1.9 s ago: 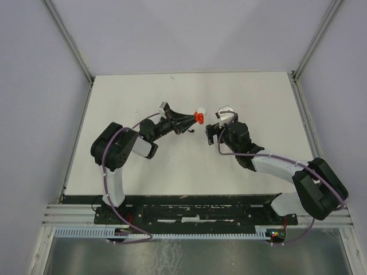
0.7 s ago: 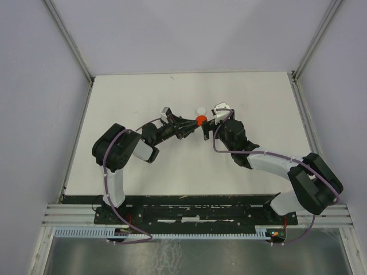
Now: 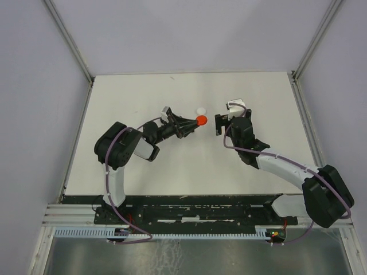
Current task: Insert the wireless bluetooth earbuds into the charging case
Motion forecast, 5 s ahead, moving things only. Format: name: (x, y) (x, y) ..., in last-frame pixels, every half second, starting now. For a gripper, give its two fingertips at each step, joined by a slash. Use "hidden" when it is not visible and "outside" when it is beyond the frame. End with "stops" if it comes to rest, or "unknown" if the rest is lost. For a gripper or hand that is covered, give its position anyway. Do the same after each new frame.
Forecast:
orange earbud case: (201, 120) (193, 102) (192, 104) (188, 106) (186, 108) (186, 108) (186, 108) (186, 108) (186, 108) (186, 108) hidden
black earbud case: hidden (165, 120) (165, 120) (165, 120) (165, 120) (165, 120) (165, 120) (166, 119) (169, 118) (172, 116) (172, 116)
robot's left gripper: (198, 123)/(197, 121) (191, 106)/(191, 104) (189, 107)/(191, 105) (186, 110)/(187, 108) (177, 112)/(184, 105) (162, 112)/(170, 104) (158, 120)/(166, 112) (161, 121)/(168, 114) (166, 118)/(174, 111) (165, 118)/(173, 111) (157, 124)/(163, 115)
robot's right gripper: (218, 121)/(238, 117) (220, 121)/(239, 118) (213, 124)/(232, 119) (210, 127)/(228, 122) (208, 128)/(227, 122) (208, 128)/(226, 123) (208, 129)/(225, 123) (208, 131)/(226, 125) (208, 131)/(226, 126) (196, 127)/(212, 121) (174, 118)/(187, 110)

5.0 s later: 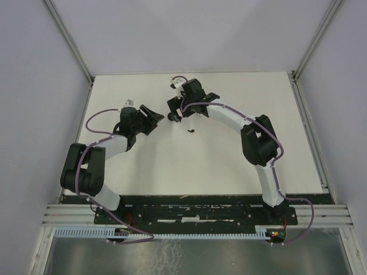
black earbud case: (172, 116) (172, 116) (171, 116) hidden hidden hidden hidden hidden (197, 133) (197, 135) (197, 136)
robot's left gripper: (156, 124)/(163, 116) (150, 130)/(156, 122) (148, 133)/(155, 126) (148, 135)/(155, 127) (148, 136)/(154, 128) (147, 137)/(154, 129) (147, 137)/(153, 129) (157, 135)/(161, 128) (177, 125)/(181, 119) (188, 134)/(192, 129) (192, 136)/(195, 132)
robot's right gripper: (173, 118)/(187, 110) (165, 117)/(177, 110) (163, 120)/(175, 112) (160, 131)/(172, 123) (160, 125)/(172, 115) (164, 126)/(173, 117) (165, 124)/(171, 118) (176, 126)/(183, 120) (194, 135)/(200, 127) (196, 141)/(202, 134) (194, 143)/(200, 136)

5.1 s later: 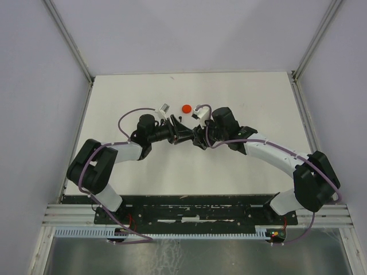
black earbud case: (197, 136) (196, 136) (196, 136) (197, 136) (197, 135) (198, 134) (197, 133) (196, 131) (194, 129) (192, 127) (190, 123)
robot's left gripper: (192, 137)/(195, 133) (194, 138)/(196, 135) (194, 136)/(195, 135) (195, 135)/(196, 134) (195, 135)/(196, 133) (195, 134)/(196, 132) (196, 133)/(196, 132) (195, 130)/(196, 129) (194, 127)/(194, 126) (191, 127)/(191, 126) (186, 123)/(187, 121)
robot's right gripper: (194, 143)/(200, 135) (193, 142)/(199, 135) (193, 142)/(199, 134) (198, 128)/(213, 117) (203, 124)/(220, 115) (203, 129)/(220, 121) (202, 134)/(219, 127) (201, 135)/(218, 128) (198, 133)/(215, 128) (196, 133)/(212, 128) (198, 132)/(215, 127)

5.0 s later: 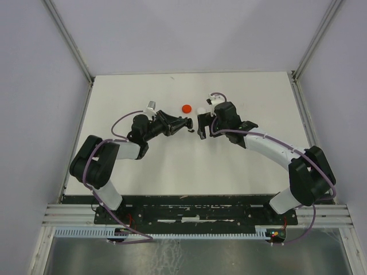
robot's left gripper: (186, 123)/(187, 121) (186, 123)/(187, 121) (186, 123)/(187, 121) (189, 122)/(189, 120) (192, 126)/(193, 124) stops
robot's right gripper: (199, 132)/(215, 127) (199, 132)/(216, 126) (199, 132)/(216, 126) (196, 136)/(210, 127) (192, 136)/(205, 124) (191, 136)/(202, 125) (192, 136)/(199, 127) stops

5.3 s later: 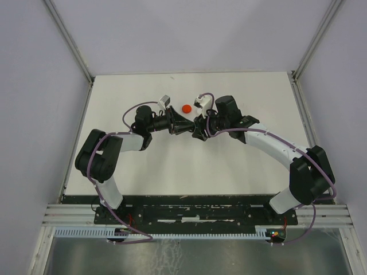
robot's left gripper: (194, 127)/(194, 124) (194, 126)/(194, 124) (194, 127)/(194, 125) (194, 127)/(194, 126) (193, 129)/(194, 128) (193, 132)/(194, 132) (191, 131)/(191, 128) (190, 125)/(191, 122) (189, 129)/(191, 126) (188, 129)/(192, 126) (190, 126)/(193, 123)

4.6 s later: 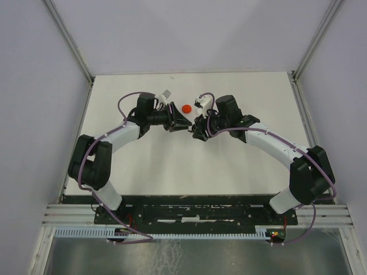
black earbud case: (195, 127) (195, 126) (196, 126) (196, 125) (196, 125) (196, 123) (195, 122) (193, 116) stops
robot's left gripper: (188, 128)/(192, 124) (191, 127)/(194, 124) (193, 128)/(196, 126) (194, 128)/(196, 126) (194, 127)/(196, 126) (195, 125)/(197, 124) (195, 124)/(196, 123) (192, 116)/(192, 114) (190, 112)/(190, 110) stops
robot's right gripper: (193, 136)/(199, 129) (193, 136)/(199, 129) (193, 136)/(199, 129) (193, 136)/(199, 129) (193, 137)/(200, 128) (193, 135)/(200, 128) (193, 133)/(199, 127) (189, 124)/(195, 118) (186, 121)/(193, 115) (182, 126)/(191, 117) (185, 127)/(196, 117)

